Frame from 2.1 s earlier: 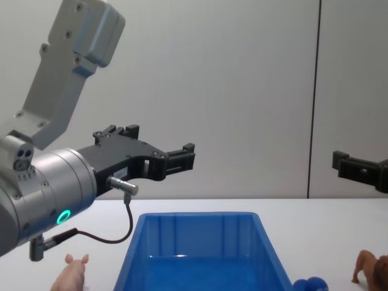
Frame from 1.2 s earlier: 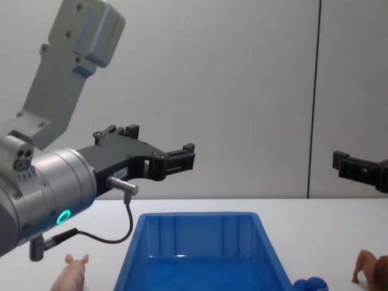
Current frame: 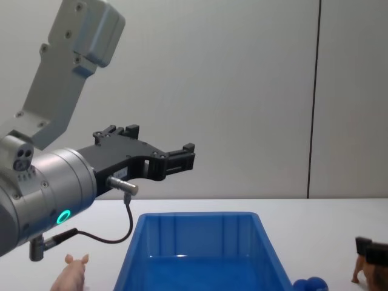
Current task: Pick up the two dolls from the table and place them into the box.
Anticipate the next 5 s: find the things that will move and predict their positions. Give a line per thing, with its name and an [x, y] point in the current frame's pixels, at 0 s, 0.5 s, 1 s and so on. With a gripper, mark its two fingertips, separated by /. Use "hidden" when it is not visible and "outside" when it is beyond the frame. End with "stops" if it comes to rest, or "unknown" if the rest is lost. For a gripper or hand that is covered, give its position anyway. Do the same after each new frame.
brown toy lion: [377, 273] [376, 272] [376, 271] [375, 263] [349, 215] [303, 171] [242, 194] [204, 289] [200, 290] stops
right gripper: [361, 246]/[387, 235] [363, 256]/[387, 247] [366, 266]/[387, 258] [367, 267]/[387, 260] [341, 220]/[365, 213] [295, 176]/[321, 170] [240, 174]/[267, 168] [222, 182]/[262, 173] [255, 186]/[299, 175] [289, 224]/[333, 213] [305, 264]/[348, 251]

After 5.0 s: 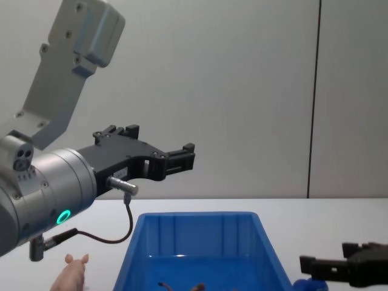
round blue toy: [311, 289] [311, 289] [311, 289] [308, 274] [304, 254] [278, 181] [245, 178] [208, 232] [198, 260] [212, 264] [197, 263]
left gripper: [134, 132]/[190, 151] [134, 132]/[190, 151] [134, 132]/[190, 151] [134, 132]/[190, 151] [134, 132]/[190, 151] [134, 132]/[190, 151] [134, 132]/[190, 151] [134, 132]/[190, 151] [131, 132]/[187, 152] [125, 133]/[181, 153] [72, 157]/[131, 179]
right gripper: [305, 264]/[348, 251] [300, 283]/[343, 266] [298, 290]/[332, 281] [295, 276]/[325, 268] [293, 258]/[321, 248] [270, 184]/[295, 176] [231, 180]/[261, 169] [245, 181]/[283, 167] [269, 184]/[311, 169] [301, 188]/[343, 173] [308, 189]/[350, 173]

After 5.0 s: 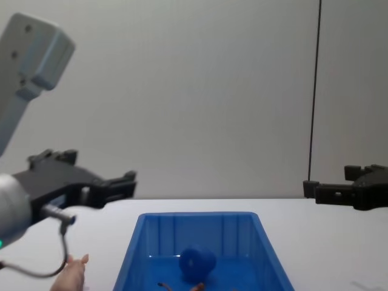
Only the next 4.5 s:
round blue toy: [197, 263] [203, 266] [206, 267] [207, 267] [208, 267] [208, 267] [208, 267] [208, 267] [221, 261] [232, 256]
pink toy pig: [70, 279] [70, 279] [70, 279] [70, 279] [70, 279] [70, 267] [74, 215] [123, 176] [185, 230] [223, 276]
left gripper: [72, 157]/[131, 179] [33, 204]/[96, 225] [24, 244]/[87, 263] [34, 263]/[89, 275] [45, 283]/[90, 288] [50, 280]/[83, 281] [54, 226]/[85, 232] [104, 185]/[133, 192] [133, 166]/[178, 179] [145, 157]/[202, 175]

